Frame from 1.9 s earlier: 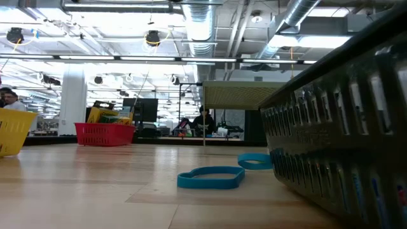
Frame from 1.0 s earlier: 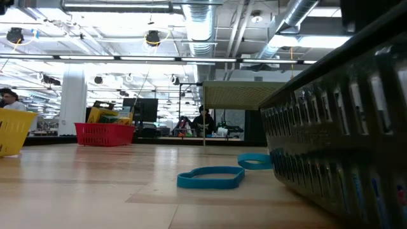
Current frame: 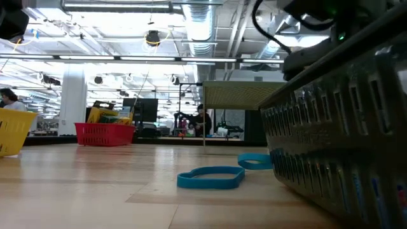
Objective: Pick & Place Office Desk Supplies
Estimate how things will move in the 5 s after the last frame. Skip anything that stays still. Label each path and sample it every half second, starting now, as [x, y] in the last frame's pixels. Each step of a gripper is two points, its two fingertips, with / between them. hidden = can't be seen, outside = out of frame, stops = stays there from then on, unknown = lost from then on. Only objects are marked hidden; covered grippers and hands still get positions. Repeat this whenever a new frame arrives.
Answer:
robot's right gripper: [338, 149]/[355, 154] [334, 162]/[346, 164] [332, 161]/[332, 162] [333, 151]/[333, 151] [336, 131]/[336, 131] [345, 118]/[345, 118] [319, 22]/[319, 22] outside outside outside outside

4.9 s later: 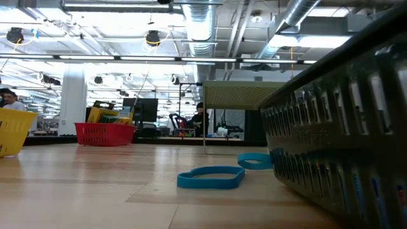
yellow rubber band: hidden hidden hidden hidden hidden [11, 62] [8, 78] [3, 104] stops
robot's right gripper: outside outside outside outside outside [303, 56]/[321, 70] [324, 106]/[341, 113] [313, 108]/[329, 114] [318, 99]/[336, 109] [317, 97]/[336, 108] [308, 100]/[326, 109]

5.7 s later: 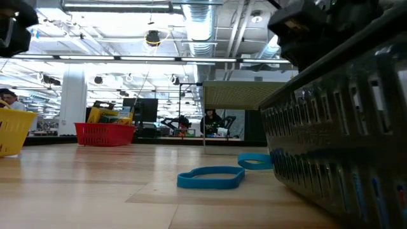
robot's left gripper: outside outside outside outside/[1, 84] outside/[4, 105] outside outside [41, 74]/[56, 60] [77, 34]/[85, 14] [80, 28]/[88, 8] [81, 28]/[90, 8]
robot's right gripper: [304, 108]/[322, 117] [302, 108]/[320, 118] [300, 107]/[318, 117] [298, 105]/[316, 116] [298, 105]/[317, 116] [298, 105]/[317, 116] [297, 105]/[316, 116] [305, 111]/[324, 120] [313, 152]/[332, 156] [309, 160]/[328, 162] [306, 159]/[309, 160]

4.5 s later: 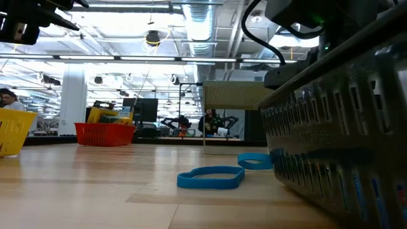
robot's left gripper: [80, 28]/[88, 8] [81, 28]/[90, 8] [81, 24]/[90, 2] outside outside outside outside outside outside outside outside
robot's right gripper: [309, 160]/[328, 162] [306, 159]/[309, 160] [302, 111]/[302, 111] outside outside outside outside outside outside outside outside

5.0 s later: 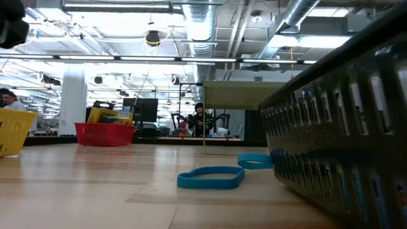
red rubber band: hidden hidden hidden hidden hidden hidden hidden hidden [286, 10] [253, 3] [227, 4]
robot's left gripper: outside outside outside/[0, 68] outside outside outside outside outside outside outside outside
robot's right gripper: outside outside outside [323, 66]/[340, 76] [380, 151]/[396, 151] [403, 187]/outside [390, 183]/[391, 182] [339, 83]/[339, 83] outside outside outside

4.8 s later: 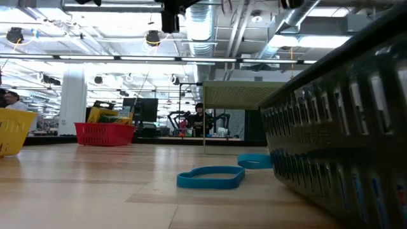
robot's right gripper: outside outside outside outside outside outside outside outside/[250, 12] [302, 58]/[319, 71] [303, 129]/[322, 137] [297, 159]/[315, 164]

